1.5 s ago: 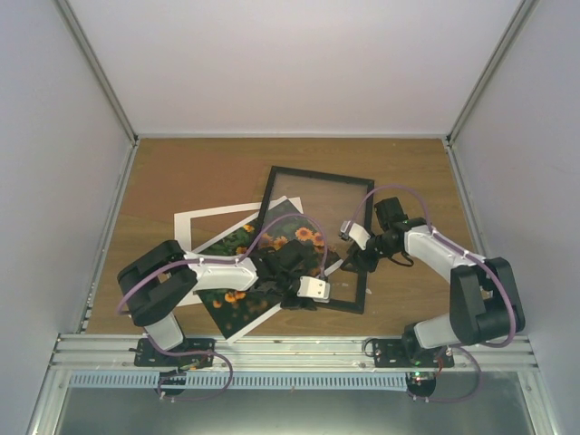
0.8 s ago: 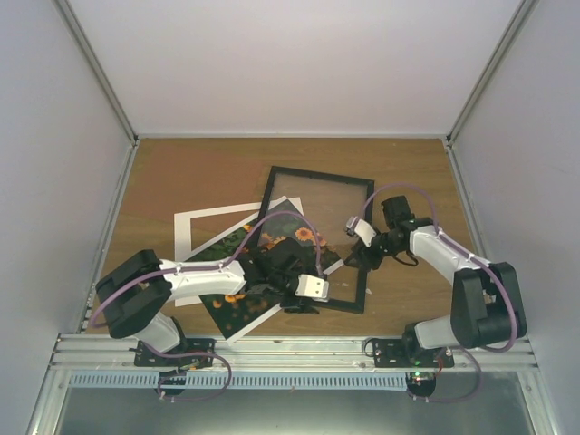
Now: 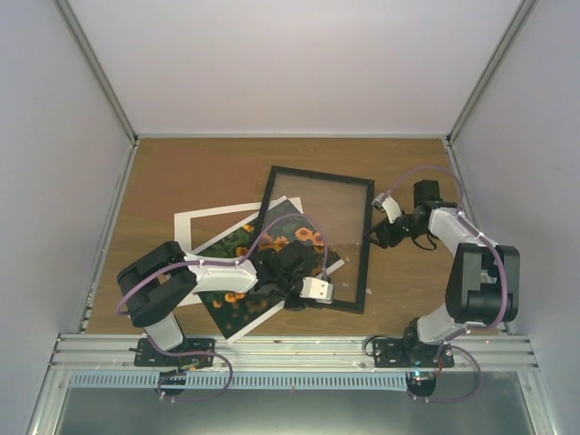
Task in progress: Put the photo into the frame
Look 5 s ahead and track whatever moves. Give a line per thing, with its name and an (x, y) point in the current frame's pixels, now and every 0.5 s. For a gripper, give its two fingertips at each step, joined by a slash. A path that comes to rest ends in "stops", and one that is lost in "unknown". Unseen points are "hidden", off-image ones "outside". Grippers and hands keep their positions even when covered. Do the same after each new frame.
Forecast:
black picture frame: (313, 236) (313, 236) (313, 236) (315, 236) (322, 236) (328, 237) (333, 237) stops
robot's left gripper: (322, 299)/(320, 308) (327, 263)/(326, 291) (284, 227)/(295, 250) (236, 217)/(249, 228) (237, 230)/(248, 242) (261, 235)/(270, 248) (256, 230)/(268, 243) (221, 223)/(236, 232) (162, 219)/(178, 214) (163, 225)/(179, 218) (166, 226)/(181, 219)
robot's right gripper: (365, 238)/(375, 229) (373, 219)/(384, 211) (362, 228)/(376, 220) (367, 227)/(381, 221) (377, 216)/(391, 212) (386, 204)/(401, 201) (389, 196)/(404, 194) (348, 193)/(360, 184) (285, 210)/(292, 198) (245, 209)/(251, 199) (251, 213)/(258, 203)

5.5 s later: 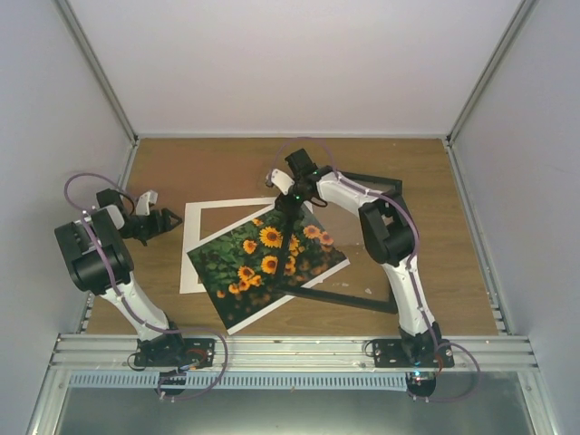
white mat board: (247, 244) (247, 244) (249, 243) (253, 243) (254, 241) (254, 239) (257, 229) (258, 219) (254, 212) (244, 204) (205, 169)
sunflower photo: (266, 259) (266, 259) (266, 258) (268, 257) (268, 257) (270, 256) (274, 255) (278, 253) (277, 250) (270, 247) (259, 247)
robot's left gripper: (167, 228)/(182, 221) (175, 224)/(189, 218) (189, 227)/(201, 221) (206, 226)/(212, 219) (207, 219)/(216, 211) (207, 217)/(215, 210) (206, 217)/(215, 209) (167, 186)/(185, 179) (188, 197)/(199, 191) (196, 187)/(197, 187) (161, 147)/(161, 147)
robot's right gripper: (276, 209)/(282, 199) (261, 207)/(268, 198) (261, 205)/(268, 197) (258, 206)/(264, 199) (251, 212)/(260, 200) (249, 203)/(259, 191) (247, 196)/(254, 186) (245, 177)/(247, 174) (243, 171)/(245, 169) (234, 174)/(245, 161) (235, 165)/(252, 138)

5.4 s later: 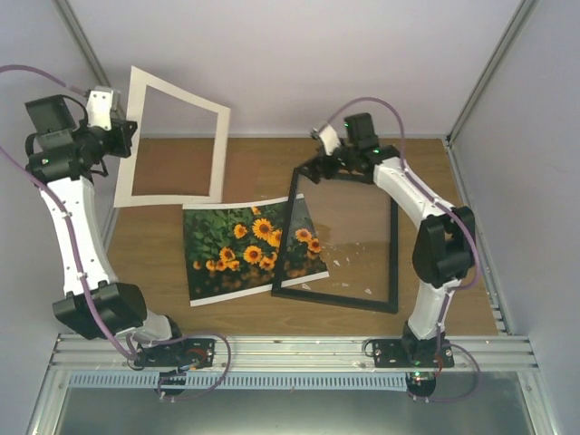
black picture frame: (340, 237) (340, 237) (327, 237) (312, 239) stops
white mat board: (176, 143) (198, 131) (227, 132) (282, 161) (301, 194) (311, 227) (311, 228) (310, 227) (309, 226) (310, 223) (311, 220)
robot's left gripper: (135, 124)/(136, 124) (176, 102)/(176, 102) (223, 116)/(223, 116) (287, 156)/(287, 157) (320, 252)/(320, 253) (328, 265)/(328, 265) (327, 263)/(327, 264) (323, 257)/(323, 257) (323, 265)/(323, 266) (320, 247)/(326, 264) (278, 207)/(290, 219)
robot's right gripper: (298, 169)/(318, 151) (389, 194)/(414, 195) (369, 211)/(386, 218) (353, 202)/(367, 210) (371, 203)/(385, 211) (371, 207)/(384, 214) (371, 207)/(384, 214) (370, 209)/(383, 216) (370, 209)/(383, 216) (370, 209)/(383, 215) (368, 204)/(381, 209)

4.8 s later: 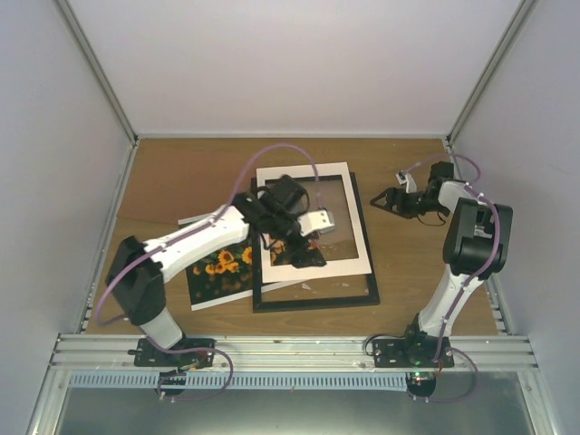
black picture frame: (309, 240) (309, 240) (311, 229) (310, 221) stops
white mat board: (311, 220) (311, 220) (312, 210) (311, 202) (311, 202) (311, 203) (311, 209) (311, 216) stops
robot's left gripper: (317, 238)/(324, 263) (245, 227)/(259, 229) (256, 225)/(266, 224) (253, 188)/(266, 192) (313, 225)/(317, 249) (320, 234)/(323, 257) (320, 243)/(323, 266) (320, 254)/(321, 276) (317, 261)/(319, 283) (317, 255)/(320, 278) (285, 230)/(295, 254)
robot's right gripper: (371, 203)/(384, 208) (362, 212)/(375, 217) (357, 210)/(366, 216) (354, 198)/(364, 203) (362, 205)/(374, 209) (362, 210)/(375, 214) (363, 209)/(375, 212) (363, 209)/(376, 212) (363, 209)/(375, 213) (364, 211)/(373, 211) (360, 242)/(363, 238)

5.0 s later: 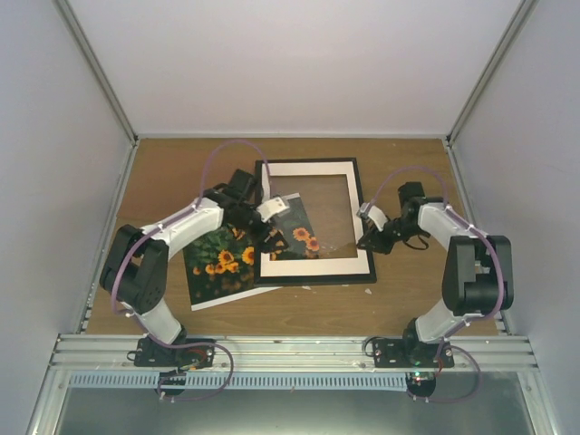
robot's left gripper: (276, 225)/(288, 247) (264, 219)/(280, 237) (263, 221)/(278, 241) (274, 243)/(285, 269) (270, 239)/(280, 268) (247, 193)/(267, 206) (235, 190)/(257, 201) (232, 196)/(254, 207) stops
robot's right gripper: (358, 246)/(360, 243) (357, 257)/(358, 254) (354, 244)/(356, 239) (343, 256)/(344, 251) (343, 257)/(345, 250) (349, 184)/(363, 174) (338, 154)/(359, 143) (322, 158)/(342, 146) (317, 164)/(336, 151) (315, 166)/(333, 152) (316, 172)/(334, 158)

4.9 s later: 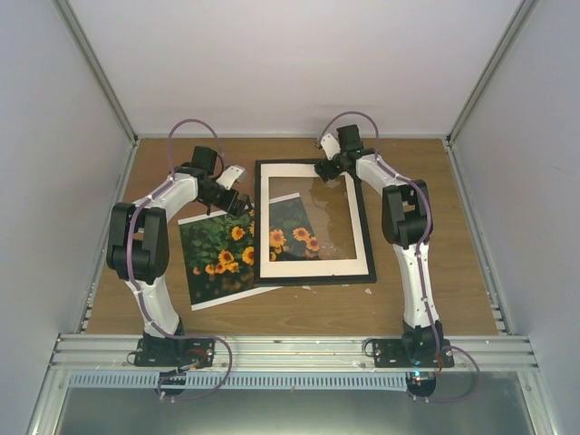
robot's left gripper: (228, 198)/(250, 209) (228, 198)/(250, 209) (236, 165)/(259, 175) (241, 157)/(264, 168) (241, 158)/(264, 168) (261, 158)/(283, 170) (269, 156)/(291, 169) (273, 158)/(294, 172) (272, 162)/(293, 177) (273, 148)/(295, 163) (271, 157)/(292, 171)
robot's right gripper: (316, 171)/(334, 157) (315, 171)/(332, 158) (292, 167)/(310, 152) (291, 171)/(309, 157) (291, 172)/(308, 157) (299, 167)/(317, 153) (304, 166)/(322, 152) (303, 171)/(321, 157) stops

